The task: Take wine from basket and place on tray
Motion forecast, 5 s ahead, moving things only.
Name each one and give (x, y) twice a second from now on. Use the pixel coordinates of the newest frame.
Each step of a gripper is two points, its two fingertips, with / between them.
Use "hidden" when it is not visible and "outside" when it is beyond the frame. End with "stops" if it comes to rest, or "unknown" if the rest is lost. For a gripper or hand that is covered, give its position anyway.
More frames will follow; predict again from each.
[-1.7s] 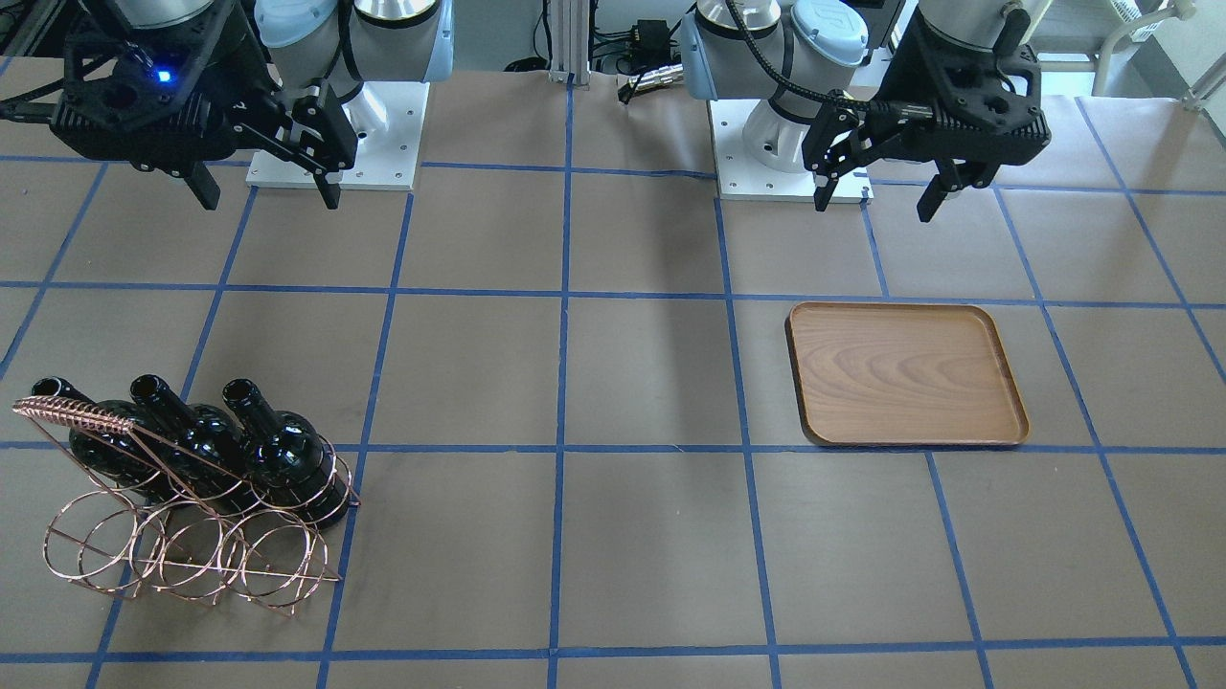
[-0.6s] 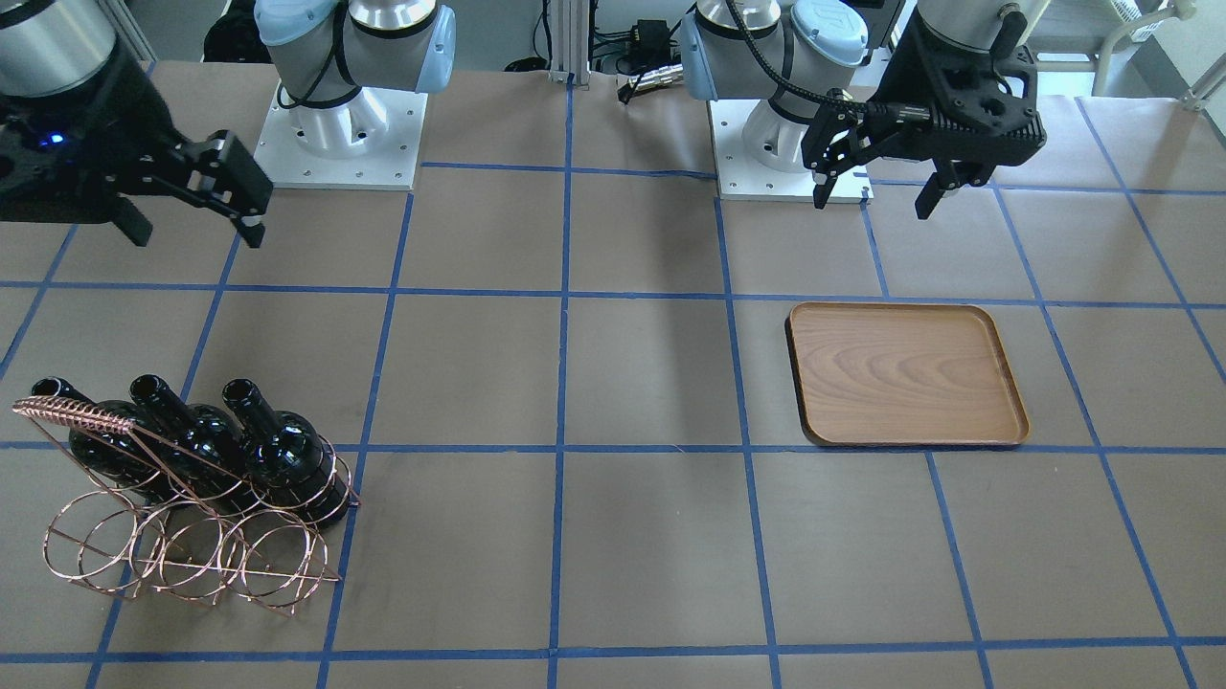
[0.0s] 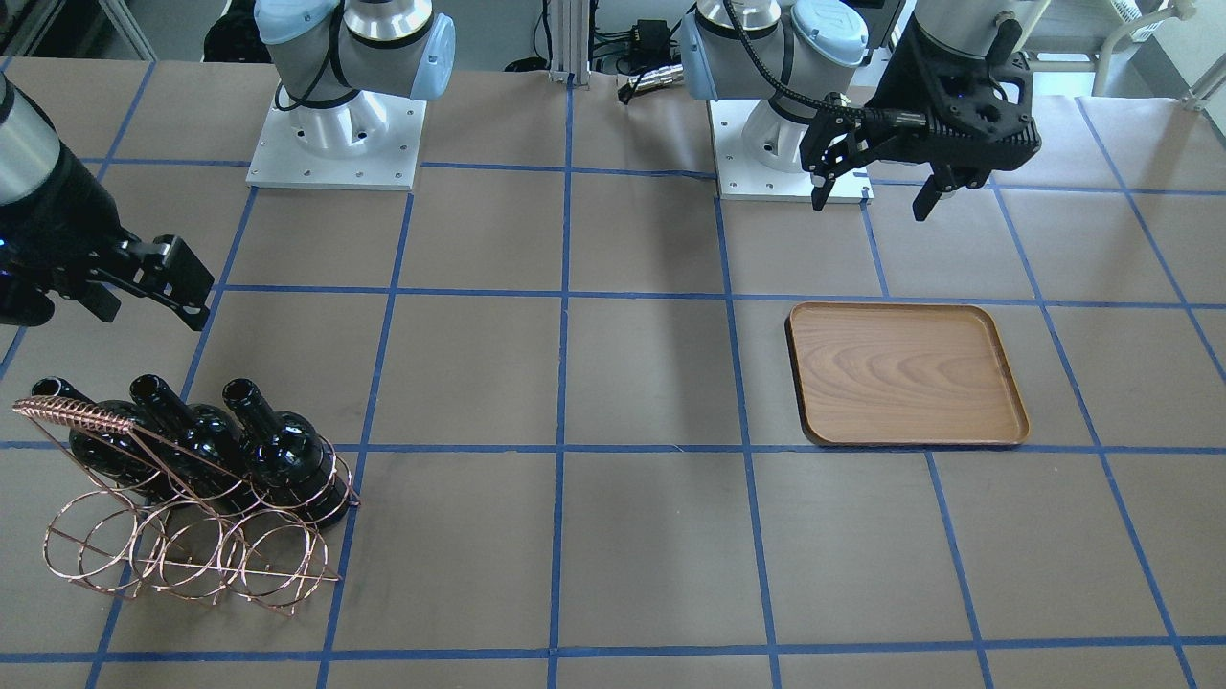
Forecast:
dark wine bottle: (197, 448) (197, 448) (197, 448) (192, 423) (181, 373) (171, 323) (239, 302) (406, 320) (573, 337) (628, 343) (628, 343)
robot's left gripper: (911, 221)/(818, 210) (910, 221)/(817, 211) (909, 220)/(817, 209) (911, 220)/(819, 209) (912, 220)/(820, 210) (913, 220)/(822, 210) (915, 220)/(823, 210) (924, 222)/(832, 213) (950, 225)/(859, 220) stops
robot's right gripper: (163, 340)/(70, 329) (150, 392)/(59, 380) (151, 404)/(74, 393) (139, 408)/(97, 402) (122, 392)/(85, 386) (102, 196)/(58, 188) (308, 102)/(269, 93) (534, 216)/(501, 210) (627, 291)/(599, 283) (636, 299)/(607, 290) (623, 295)/(546, 277)

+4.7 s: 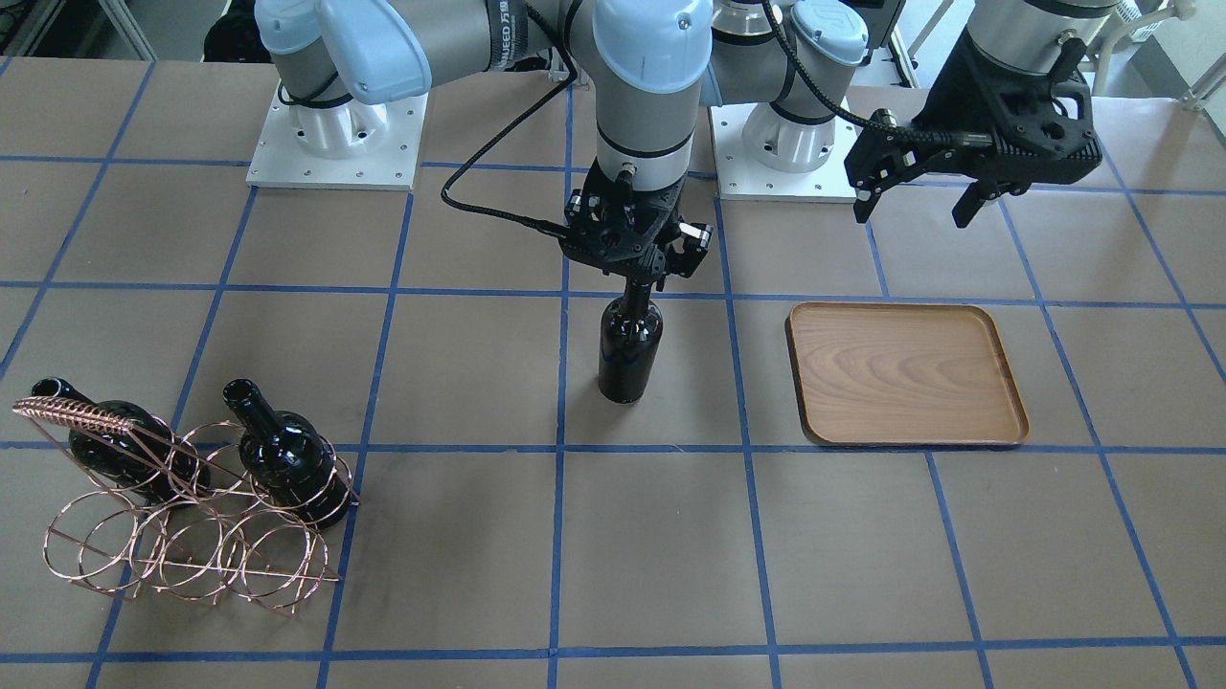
dark wine bottle: (628, 343) (628, 343) (628, 343) (628, 343) (628, 343) (628, 343) (628, 343) (628, 343) (631, 343) (641, 344) (713, 346)
robot's left gripper: (952, 227)/(862, 222) (948, 236)/(859, 232) (917, 235)/(830, 234) (827, 245)/(737, 237) (739, 259)/(650, 242) (690, 295)/(607, 276) (673, 320)/(602, 303) (658, 319)/(612, 307) (648, 317)/(620, 310) (649, 318)/(622, 311) (727, 313)/(697, 304)
robot's right gripper: (647, 297)/(597, 281) (512, 286)/(413, 274) (293, 184)/(177, 173) (336, 198)/(219, 192) (339, 205)/(222, 201) stops

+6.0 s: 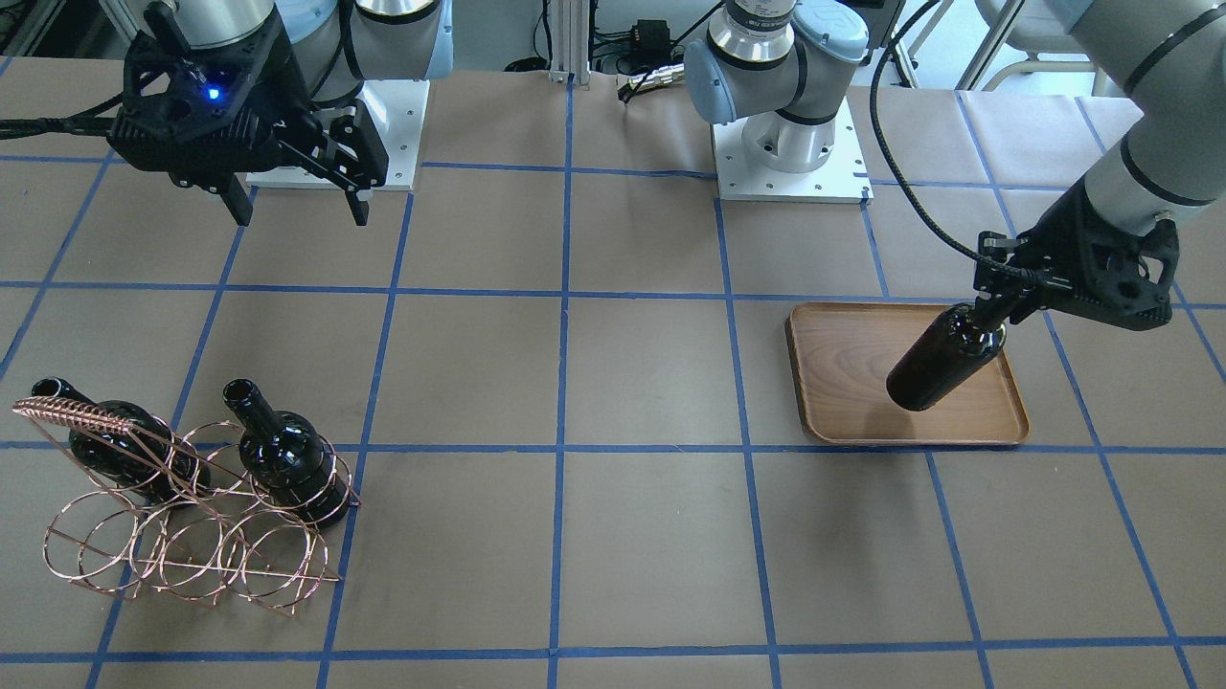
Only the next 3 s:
robot's left gripper: (1005, 325)/(975, 318) (1003, 324)/(976, 317) (1004, 327)/(978, 320) (1018, 322)/(971, 312) (1038, 313)/(959, 304) (967, 291)/(876, 284) (871, 239)/(776, 225)

